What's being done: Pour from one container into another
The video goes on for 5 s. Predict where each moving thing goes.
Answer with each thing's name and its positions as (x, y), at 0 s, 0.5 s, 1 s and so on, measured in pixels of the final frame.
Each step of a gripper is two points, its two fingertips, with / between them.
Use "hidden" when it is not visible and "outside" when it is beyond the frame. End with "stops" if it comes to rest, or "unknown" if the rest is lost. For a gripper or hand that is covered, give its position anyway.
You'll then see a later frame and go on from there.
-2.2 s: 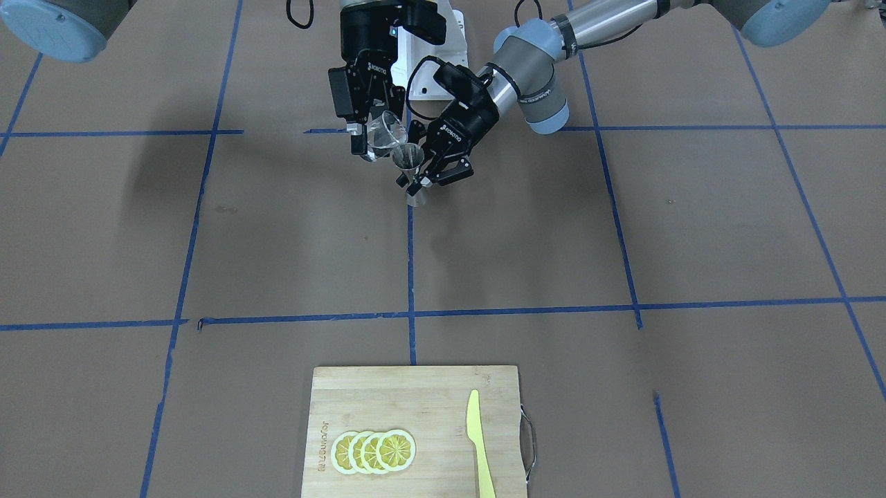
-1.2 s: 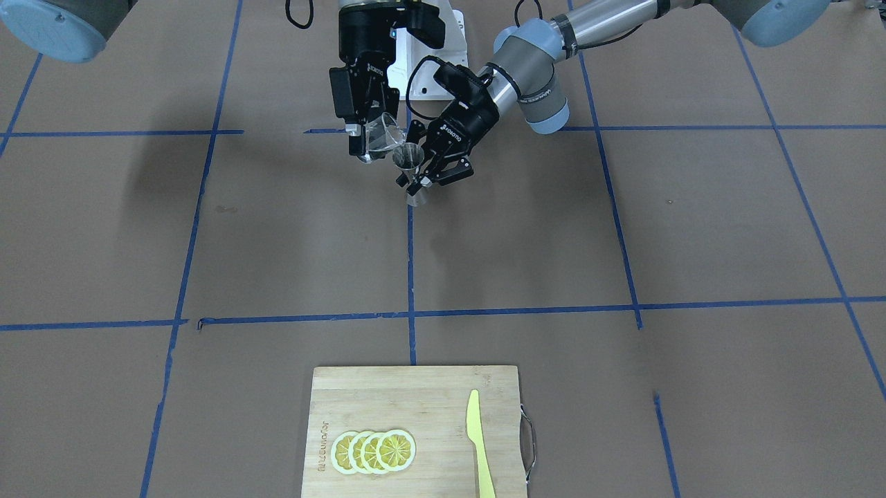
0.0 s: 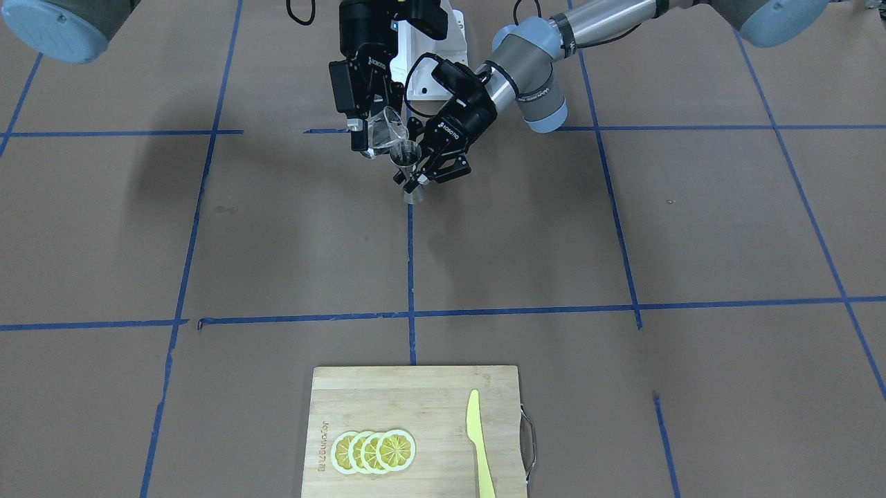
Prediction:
small clear glass cup: (386, 131) (369, 118) (331, 122) (280, 137) (229, 151) (202, 158) (180, 164) (172, 166) stops
steel jigger: (408, 170) (412, 173) (455, 186) (521, 204) (586, 223) (660, 228) (735, 230) (760, 232) (756, 234) (752, 234) (748, 234)
robot's left gripper: (406, 191)/(398, 184) (408, 193)/(400, 185) (433, 210)/(423, 203) (513, 240)/(501, 233) (607, 248)/(595, 243) (695, 248)/(683, 244) (748, 246)/(737, 244) (778, 250)/(767, 249) (756, 249)/(746, 249) (751, 248)/(741, 248) (747, 247)/(737, 247)
robot's right gripper: (382, 157)/(362, 155) (383, 147)/(354, 146) (356, 143)/(320, 143) (304, 158)/(265, 159) (235, 183)/(198, 185) (201, 191)/(165, 194) stops

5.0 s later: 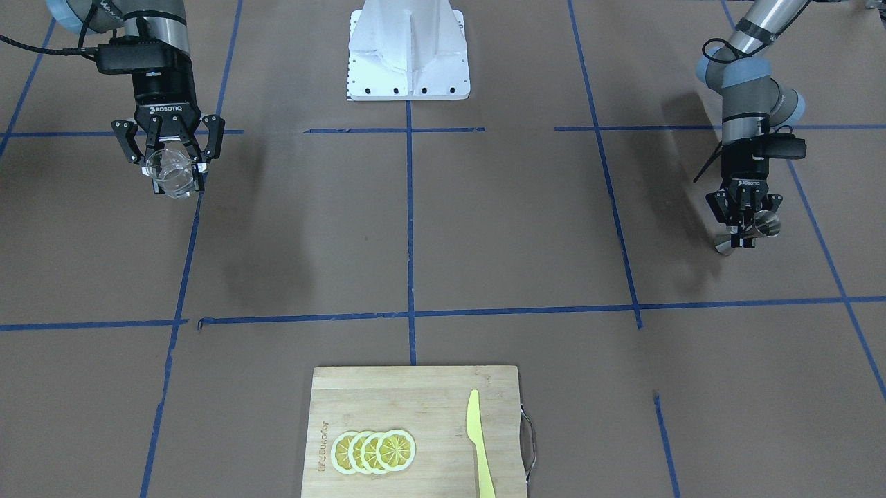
small clear glass cup: (173, 172) (172, 179) (171, 186) (169, 195) (168, 205) (168, 208) (169, 210) stops
robot's left gripper: (747, 247)/(737, 247) (750, 246)/(731, 246) (765, 238)/(720, 236) (774, 219)/(729, 215) (776, 200)/(729, 192) (782, 193)/(733, 184) (817, 202)/(763, 194) (843, 215)/(787, 207) (859, 218)/(803, 210) (867, 220)/(810, 211) (868, 219)/(811, 210)
robot's right gripper: (197, 196)/(162, 199) (197, 198)/(163, 201) (196, 203)/(162, 205) (191, 220)/(158, 221) (188, 226)/(157, 226) (190, 237)/(160, 238) stops

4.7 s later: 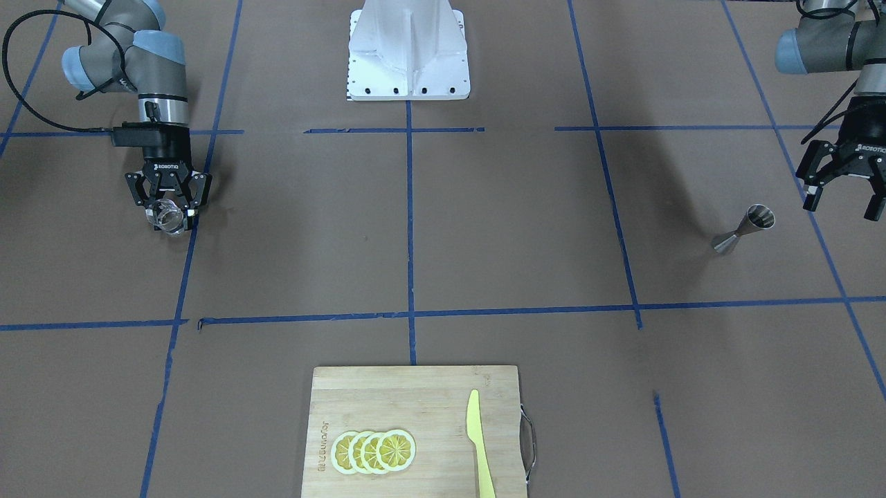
robot's left gripper: (868, 220)/(811, 211) (869, 219)/(811, 210) (869, 219)/(811, 210) (869, 218)/(811, 209) (866, 219)/(808, 209) outside/(846, 223) outside outside outside outside outside
robot's right gripper: (189, 233)/(163, 233) (193, 231)/(162, 231) (203, 224)/(155, 225) (195, 207)/(144, 210) (182, 196)/(128, 201) (129, 217)/(68, 222) (41, 232)/outside outside outside outside outside

